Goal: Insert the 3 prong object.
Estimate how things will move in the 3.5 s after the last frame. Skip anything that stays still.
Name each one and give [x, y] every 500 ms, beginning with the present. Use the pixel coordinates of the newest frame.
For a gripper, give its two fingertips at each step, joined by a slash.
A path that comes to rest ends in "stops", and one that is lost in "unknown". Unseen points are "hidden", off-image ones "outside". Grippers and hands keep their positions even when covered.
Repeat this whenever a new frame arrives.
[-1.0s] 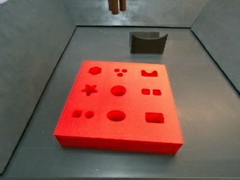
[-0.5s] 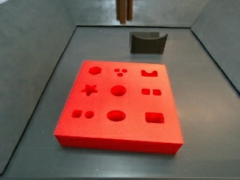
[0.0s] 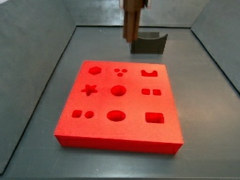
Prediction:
brown three-prong peg: [132, 18] [135, 38] [128, 45] [126, 47] [125, 48] [123, 50] [122, 52] [120, 54]
gripper: [143, 6]/[124, 6] [144, 37]/[128, 36] [137, 43]/[121, 43] [134, 46]/[118, 46] [134, 46]/[118, 48] [132, 47]/[117, 49] [131, 50]/[116, 51] [128, 55]/[113, 57]

